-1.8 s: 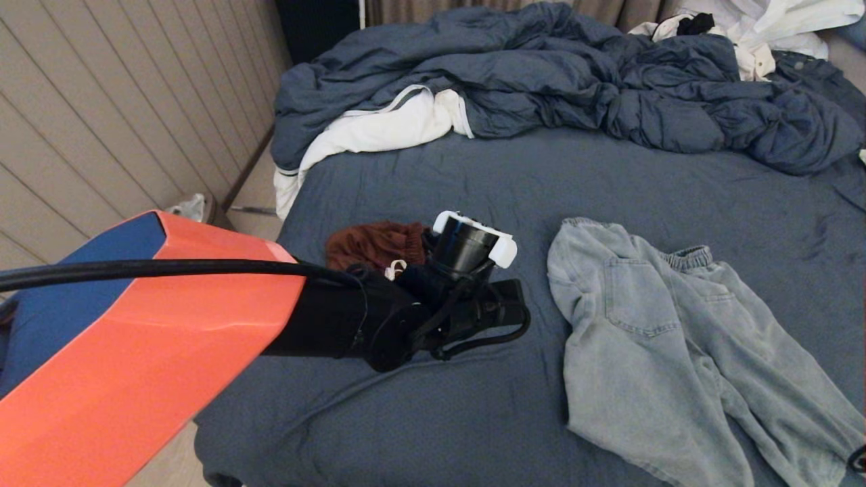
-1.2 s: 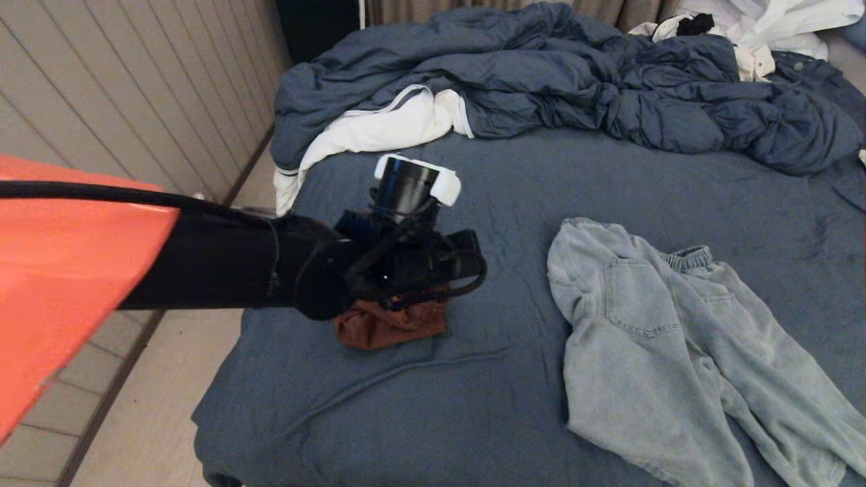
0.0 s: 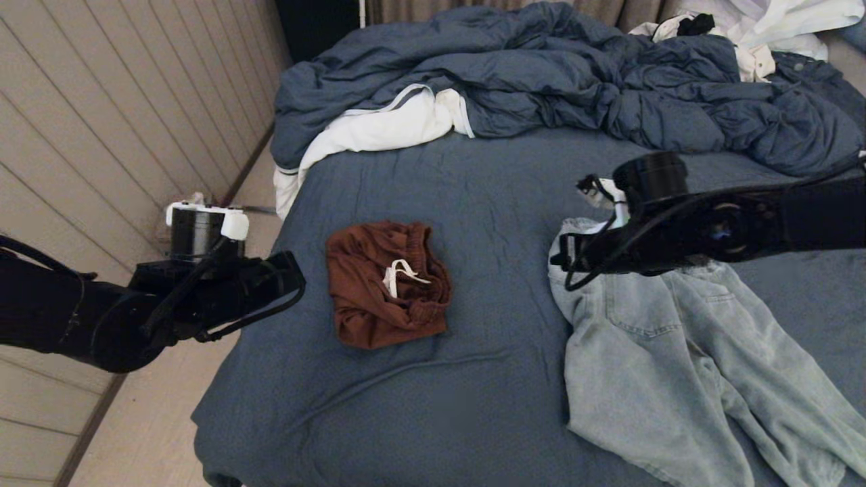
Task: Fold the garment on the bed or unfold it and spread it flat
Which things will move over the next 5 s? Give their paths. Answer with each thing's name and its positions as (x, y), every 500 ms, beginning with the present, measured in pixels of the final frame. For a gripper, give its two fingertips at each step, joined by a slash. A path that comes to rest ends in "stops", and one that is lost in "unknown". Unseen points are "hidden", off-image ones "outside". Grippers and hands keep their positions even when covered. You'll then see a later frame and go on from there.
brown shorts: (387, 284) (387, 284) (387, 284) (387, 284) (387, 284) (387, 284) (387, 278) (376, 269) (368, 258) stops
robot's left gripper: (301, 273)/(303, 272) (338, 258)/(369, 248) (386, 265)/(429, 256) (404, 287)/(454, 286) (400, 294)/(449, 294) (401, 285)/(425, 284) (402, 240)/(403, 240) (371, 189)/(372, 189) (322, 168)/(323, 167) (302, 169)/(304, 169) (298, 170)/(299, 170)
robot's right gripper: (561, 260)/(564, 260) (477, 258)/(508, 256) (445, 270)/(487, 267) (466, 239)/(512, 240) (471, 228)/(520, 230) (470, 228)/(519, 229) (466, 233)/(515, 234) (456, 243)/(506, 244) (441, 261)/(490, 260) (422, 288)/(471, 283) (415, 310)/(462, 302)

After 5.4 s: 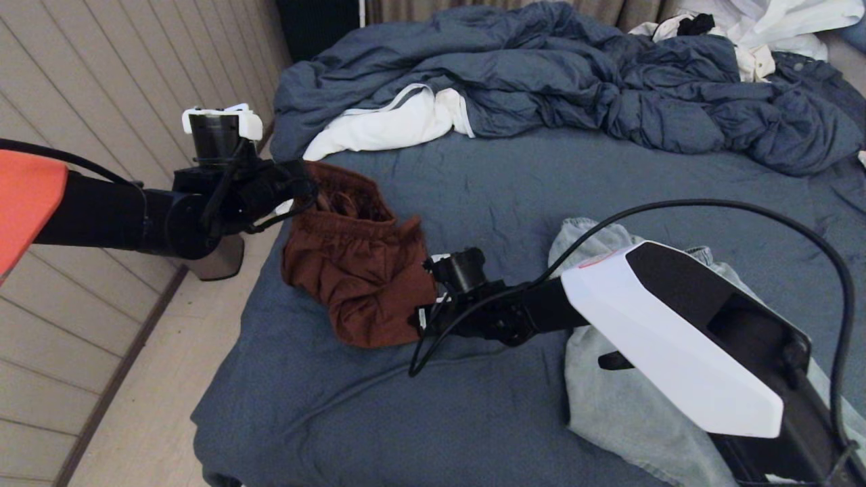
brown shorts: (363, 258) (363, 258) (373, 255) (384, 253) (405, 273) (421, 290) (422, 295) stops
robot's left gripper: (300, 172)/(301, 171) (302, 171)/(304, 170) (296, 169)/(297, 169) (271, 183)/(272, 182) (273, 237)/(274, 236) (277, 265)/(295, 260) (254, 254)/(299, 243) (302, 231)/(334, 221) (336, 224)/(337, 224) (337, 237)/(338, 236) (325, 244)/(349, 236)
robot's right gripper: (418, 317)/(449, 311) (429, 318)/(432, 318) (449, 303)/(451, 302) (526, 286)/(529, 286) (563, 297)/(565, 297) (557, 300)/(575, 300) (551, 276)/(589, 276) (542, 228)/(571, 230) (523, 218)/(524, 218) (517, 223)/(518, 223) (515, 228)/(516, 228)

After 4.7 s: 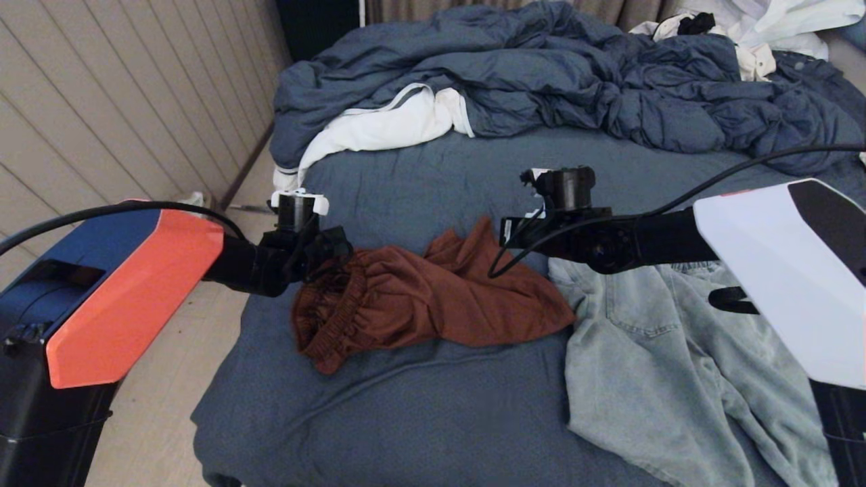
brown shorts: (422, 299) (422, 299) (422, 299) (422, 299) (422, 299) (427, 302) (431, 305) (434, 309) (435, 314) stops
robot's left gripper: (331, 239)/(341, 236) (324, 246)/(356, 237) (324, 246)/(364, 234) (330, 255)/(374, 242) (343, 253)/(367, 246) (357, 239)/(359, 238) (375, 254)/(377, 253) (361, 314)/(363, 314) (369, 365)/(372, 365) (377, 359)/(379, 359) (381, 351)/(383, 351)
robot's right gripper: (516, 226)/(518, 226) (513, 229)/(515, 229) (514, 229)/(515, 229) (513, 231)/(514, 231) (513, 232)/(514, 232) (514, 226)/(515, 227) (516, 226)/(518, 226) (518, 225)/(520, 225) (512, 234)/(513, 234) (484, 230)/(497, 230) (458, 234)/(492, 231)

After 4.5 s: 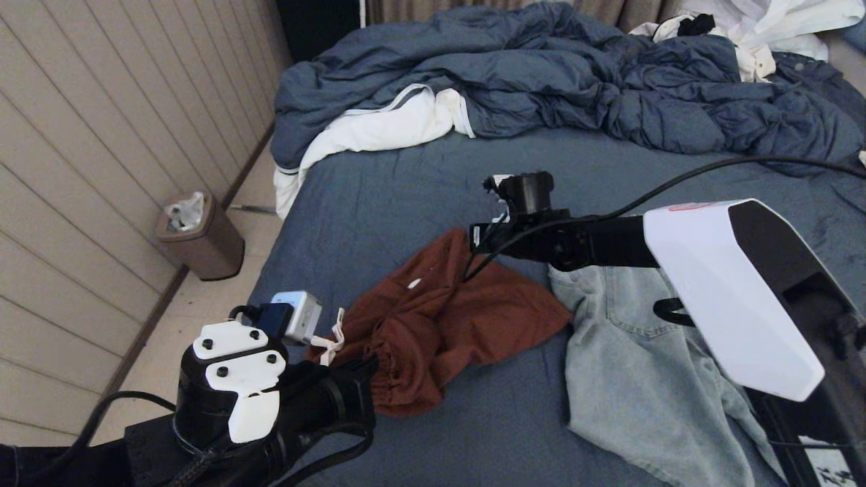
brown shorts: (437, 319) (437, 319) (437, 319) (437, 319) (436, 311) (427, 287) (399, 250) (374, 213) (335, 159) (308, 143) (291, 156)
robot's left gripper: (377, 359)/(379, 359) (381, 351)/(383, 351) (381, 353)/(383, 353) (380, 348)/(382, 348) (375, 333)/(378, 333) (325, 249)/(328, 248) (272, 199)/(275, 198) (200, 147)/(202, 147) (40, 8)/(42, 6) outside outside
robot's right gripper: (482, 231)/(497, 230) (457, 235)/(491, 232) (452, 250)/(485, 246) (469, 246)/(471, 246) (478, 234)/(479, 234) (498, 188)/(499, 188) (538, 125)/(540, 125) (589, 55)/(591, 56) outside outside outside

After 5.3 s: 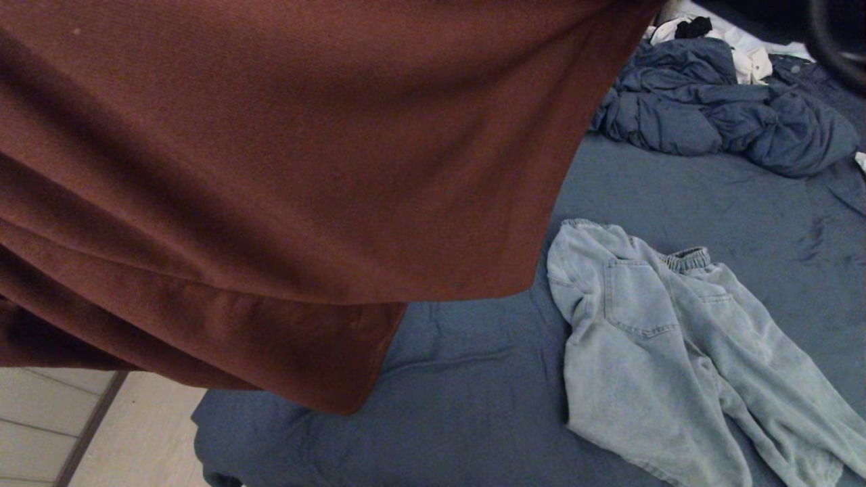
brown shorts: (277, 156) (328, 156) (369, 193) (390, 221) (371, 226) (345, 238) (303, 264) (266, 297) (244, 346) (231, 364) (230, 362)
robot's left gripper: outside outside (276, 40)/(279, 39) (301, 78)/(303, 77) (251, 108)/(254, 107) (142, 128)/(145, 127) (47, 137)/(50, 135) outside outside outside outside
robot's right gripper: outside (610, 63)/(612, 63) (578, 132)/(580, 132) (572, 155)/(574, 155) (590, 152)/(592, 153) (627, 171)/(629, 171) (641, 208)/(643, 208) (653, 244)/(655, 243) (672, 264)/(674, 264) (665, 273)/(667, 272) (663, 275)/(664, 273)

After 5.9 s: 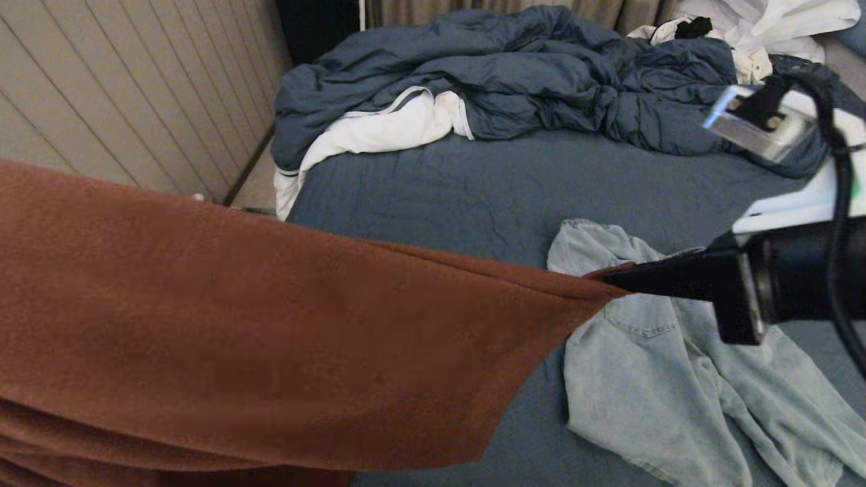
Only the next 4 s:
brown shorts: (230, 356) (300, 328) (371, 300) (379, 309) (379, 316) (379, 318) (379, 321) stops
robot's left gripper: outside (122, 100)/(124, 98) (286, 122)/(288, 121) (328, 148)/(330, 148) (342, 166)/(344, 166) (341, 169)/(343, 168) (343, 180)/(345, 180) (327, 182)/(351, 178) (312, 171)/(345, 164)
robot's right gripper: (615, 276)/(616, 275) (587, 242)/(589, 242) (585, 236)/(587, 236) (567, 232)/(569, 232) (556, 234)/(557, 234) (548, 233)/(549, 233) (538, 229)/(539, 229) (531, 230)/(555, 231) (540, 217)/(570, 221)

